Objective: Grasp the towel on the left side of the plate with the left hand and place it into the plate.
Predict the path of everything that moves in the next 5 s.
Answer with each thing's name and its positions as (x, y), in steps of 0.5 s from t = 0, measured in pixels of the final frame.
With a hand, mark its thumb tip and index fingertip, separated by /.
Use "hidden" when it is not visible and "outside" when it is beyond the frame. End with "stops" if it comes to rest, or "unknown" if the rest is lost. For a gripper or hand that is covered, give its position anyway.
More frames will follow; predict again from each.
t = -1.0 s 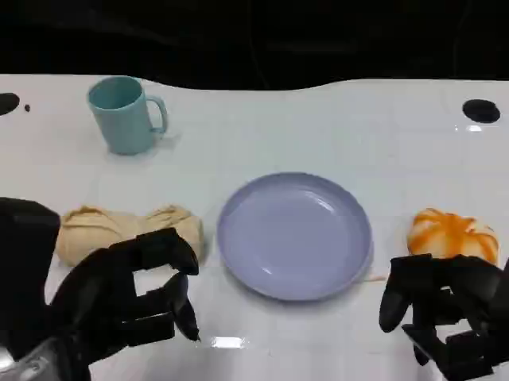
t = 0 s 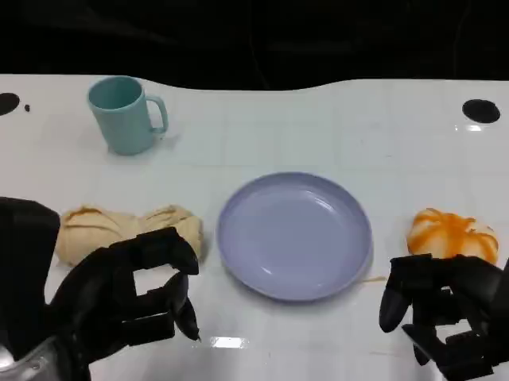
rolled beige towel: (130, 235) (130, 235) (130, 235) (130, 235) (130, 231) (131, 223) (132, 214) (165, 187) (254, 187) (282, 207) (284, 225)
left black robot hand: (183, 275)/(194, 272) (181, 259)/(205, 248) (184, 274)/(189, 192) (159, 266)/(165, 196) (145, 258)/(151, 197) (144, 249)/(152, 192) (143, 240)/(153, 187) (173, 216)/(186, 159) (258, 217)/(276, 161) (288, 235)/(306, 183) (280, 248)/(308, 166)
right black robot hand: (402, 326)/(387, 329) (399, 327)/(383, 331) (393, 325)/(376, 329) (392, 325)/(376, 329) (392, 326)/(375, 330) (392, 326)/(375, 330) (392, 327)/(375, 331) (391, 326)/(374, 330) (392, 330)/(375, 334) stops

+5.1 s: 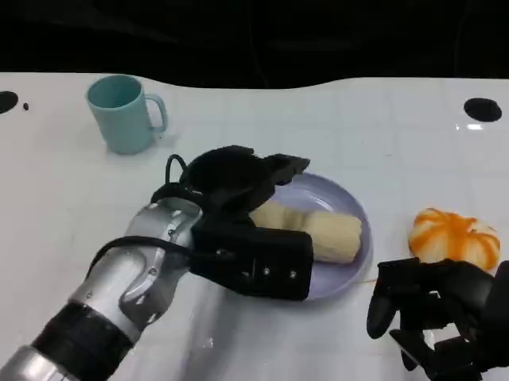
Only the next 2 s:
left black robot hand: (278, 251)/(308, 163) (262, 252)/(279, 162) (226, 248)/(250, 224) (193, 277)/(215, 271) (190, 276)/(209, 272)

